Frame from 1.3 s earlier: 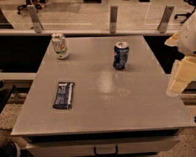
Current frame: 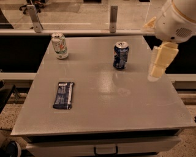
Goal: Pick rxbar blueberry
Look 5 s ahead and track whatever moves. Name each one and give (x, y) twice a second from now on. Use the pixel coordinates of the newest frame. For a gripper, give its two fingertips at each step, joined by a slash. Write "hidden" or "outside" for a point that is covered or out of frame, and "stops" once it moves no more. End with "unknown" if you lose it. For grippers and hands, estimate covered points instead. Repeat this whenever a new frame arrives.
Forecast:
robot gripper: (142, 30)/(152, 80) (119, 32)/(135, 78) (96, 34)/(118, 76) (77, 43)/(106, 80) (60, 51)/(94, 85) (50, 65)/(91, 90) (41, 78)/(87, 96) (40, 84)/(87, 97) (44, 88)/(85, 96) (49, 90)/(83, 96) (55, 89)/(78, 94)

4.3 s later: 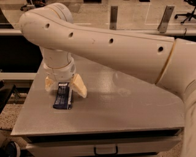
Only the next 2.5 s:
dark blue rxbar blueberry bar: (64, 96) (65, 96) (67, 95) (68, 86) (66, 71) (64, 61)
robot gripper: (47, 90)/(84, 96) (53, 89)/(80, 95) (59, 89)/(75, 93) (62, 79)/(78, 85) (61, 64)/(77, 71) (60, 53)/(76, 61)

